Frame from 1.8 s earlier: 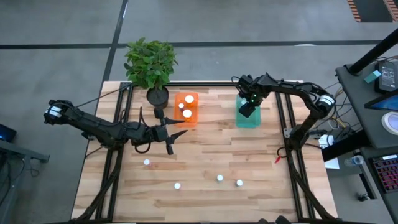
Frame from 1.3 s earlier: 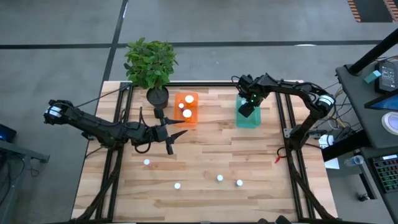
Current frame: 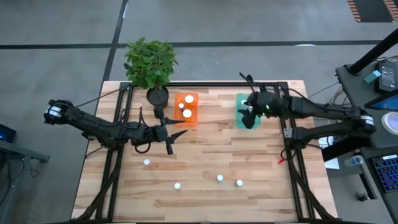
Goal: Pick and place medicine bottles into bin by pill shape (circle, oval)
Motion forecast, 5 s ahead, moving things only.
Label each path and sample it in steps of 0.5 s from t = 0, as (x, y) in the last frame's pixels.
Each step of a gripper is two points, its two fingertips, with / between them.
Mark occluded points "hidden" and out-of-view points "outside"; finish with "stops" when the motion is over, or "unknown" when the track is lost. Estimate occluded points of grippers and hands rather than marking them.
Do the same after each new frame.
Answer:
robot's left gripper: (185, 121)/(187, 129) (185, 120)/(187, 128) (187, 129)/(188, 136) (199, 142)/(200, 150) (207, 155)/(209, 162) (195, 178)/(198, 184) (173, 190)/(178, 193) (173, 188)/(180, 192) (171, 184)/(180, 190) (174, 184)/(182, 191) (176, 186)/(180, 189)
robot's right gripper: (239, 110)/(243, 104) (234, 129)/(236, 120) (235, 142)/(235, 132) (239, 145)/(239, 134) (240, 144)/(240, 133) (244, 143)/(243, 133) stops

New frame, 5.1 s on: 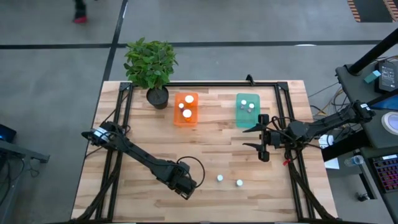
pink bottle with white cap: hidden hidden (215, 164) (218, 153) (222, 141) (222, 136) (222, 130) (222, 124) (222, 119) (224, 113) (225, 110)
robot's left gripper: (176, 186)/(180, 189) (185, 179)/(188, 182) (212, 169)/(213, 173) (216, 149)/(217, 153) (219, 137)/(219, 142) (220, 134)/(219, 139) (221, 116)/(219, 121) (220, 118)/(219, 122) (221, 115)/(220, 119) (221, 108)/(221, 113) (226, 107)/(226, 111)
robot's right gripper: (244, 143)/(243, 132) (244, 143)/(243, 132) (243, 143)/(243, 132) (240, 137)/(241, 127) (238, 144)/(238, 132) (236, 142)/(235, 129) (235, 122)/(236, 111) (234, 117)/(235, 106) (230, 121)/(231, 111) (229, 117)/(230, 106) (233, 115)/(235, 105)

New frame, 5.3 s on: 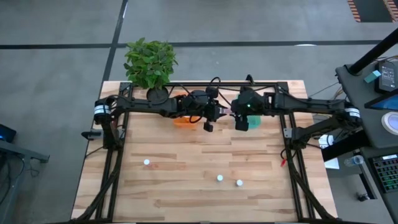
robot's left gripper: (227, 108)/(226, 113) (227, 108)/(226, 113) (227, 108)/(226, 113) (226, 104)/(224, 113) (219, 101)/(219, 111) (219, 102)/(219, 112) (221, 102)/(222, 112) stops
robot's right gripper: (230, 114)/(232, 104) (229, 112)/(230, 106) (229, 112)/(230, 107) (230, 114)/(230, 110) (225, 111)/(226, 107) (220, 109)/(222, 105) (219, 106)/(221, 102) stops

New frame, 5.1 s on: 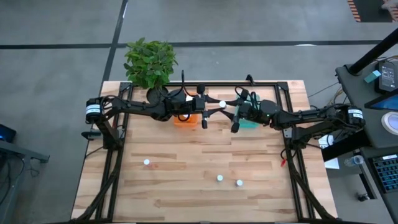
pink bottle with white cap: (223, 105) (221, 104) (219, 103) (217, 103) (216, 103) (216, 102) (216, 101) (217, 102) (227, 101) (238, 105) (244, 109)
robot's left gripper: (223, 102)/(224, 107) (223, 102)/(224, 107) (223, 100)/(223, 105) (215, 100)/(216, 104) (216, 100)/(216, 104) (216, 98)/(217, 102) stops
robot's right gripper: (219, 108)/(221, 102) (219, 109)/(221, 101) (223, 107)/(225, 101) (228, 103)/(231, 96) (217, 103)/(220, 95) (213, 103)/(217, 96) (214, 102)/(216, 97) (214, 102)/(216, 98) (221, 101)/(223, 97) (237, 105)/(240, 101) (241, 109)/(244, 106)

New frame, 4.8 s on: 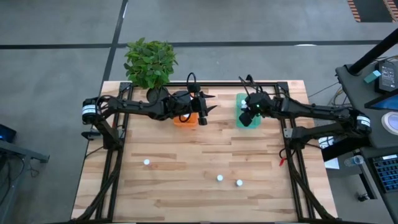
robot's left gripper: (215, 97)/(216, 104) (215, 96)/(217, 103) (215, 96)/(217, 103) (215, 95)/(217, 103) (215, 95)/(217, 103) (215, 95)/(217, 103) (215, 95)/(217, 103) (218, 105)/(219, 113) (208, 127)/(208, 135) (185, 148)/(187, 154) (143, 168)/(146, 175)
robot's right gripper: (242, 108)/(244, 105) (242, 109)/(245, 107) (242, 109)/(245, 107) (243, 110)/(246, 108) (243, 111)/(246, 108) (242, 111)/(247, 108) (242, 108)/(247, 104) (235, 96)/(240, 90) (230, 99)/(233, 91) (228, 107)/(231, 99) (228, 110)/(231, 102)

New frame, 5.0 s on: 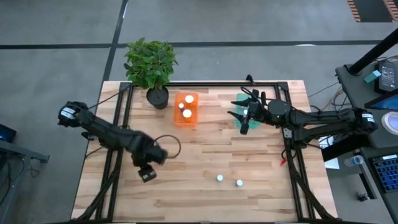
pink bottle with white cap: hidden hidden hidden hidden hidden (148, 164) hidden (188, 135) (193, 134) (201, 133) (204, 132)
robot's left gripper: (143, 168)/(146, 175) (139, 163)/(141, 170) (142, 167)/(145, 174) (147, 166)/(150, 172) (150, 163)/(153, 169) (150, 166)/(151, 168) (161, 160)/(162, 163) (187, 141)/(188, 144) (199, 133)/(200, 136) (206, 129)/(207, 133) (210, 130)/(211, 133)
robot's right gripper: (228, 110)/(231, 102) (228, 111)/(231, 102) (228, 111)/(231, 102) (228, 111)/(231, 102) (228, 111)/(231, 102) (228, 111)/(231, 102) (225, 117)/(227, 109) (215, 127)/(216, 119) (212, 132)/(212, 124) (211, 135)/(211, 127) (211, 136)/(211, 128)

